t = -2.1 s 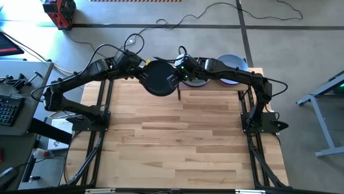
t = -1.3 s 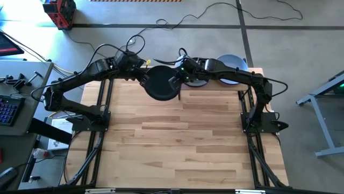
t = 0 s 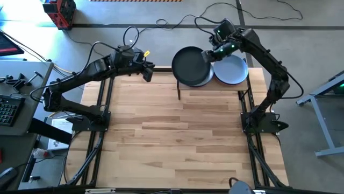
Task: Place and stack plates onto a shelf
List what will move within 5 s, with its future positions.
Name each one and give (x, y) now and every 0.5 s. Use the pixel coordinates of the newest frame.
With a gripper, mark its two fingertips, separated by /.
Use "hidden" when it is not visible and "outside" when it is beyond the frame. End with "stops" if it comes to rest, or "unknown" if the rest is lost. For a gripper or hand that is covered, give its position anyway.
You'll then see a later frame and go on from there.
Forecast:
black plate: (191, 66) (193, 75) (190, 76) (193, 67) (196, 63) (197, 65) (197, 66) (197, 67) (196, 69) stops
robot's right gripper: (204, 62)/(204, 62) (206, 71)/(206, 71) (201, 77)/(201, 77) (210, 62)/(210, 62) (211, 67)/(211, 67) (211, 67)/(211, 67) (211, 68)/(211, 68) (211, 67)/(212, 67) (210, 67)/(213, 68) (213, 76)/(216, 76) (215, 85)/(218, 85)

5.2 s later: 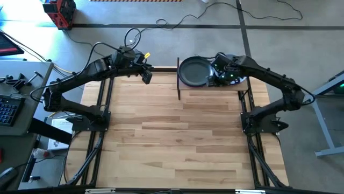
robot's left gripper: (152, 66)/(153, 68) (152, 66)/(153, 68) (152, 66)/(153, 68) (152, 66)/(153, 68) (151, 66)/(153, 68) (150, 68)/(152, 69) (143, 64)/(144, 66) (129, 72)/(130, 74) (131, 86)/(132, 88) (137, 94)/(138, 96) (137, 95)/(138, 96)
robot's right gripper: (214, 86)/(217, 86) (216, 85)/(220, 85) (209, 89)/(212, 88) (202, 88)/(205, 87) (197, 86)/(200, 86) (195, 92)/(197, 92) (185, 80)/(187, 78) (197, 81)/(198, 78) (203, 94)/(203, 91) (205, 100)/(205, 98) (207, 107)/(207, 105)

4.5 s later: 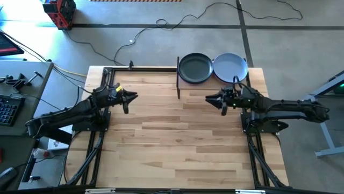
robot's left gripper: (137, 94)/(138, 96) (137, 95)/(138, 96) (136, 93)/(137, 94) (136, 93)/(137, 94) (137, 96)/(137, 98) (135, 103)/(135, 105) stops
robot's right gripper: (205, 100)/(205, 98) (207, 107)/(207, 105) (208, 113)/(208, 110) (209, 114)/(209, 112) (211, 113)/(211, 111) (214, 110)/(214, 108) stops

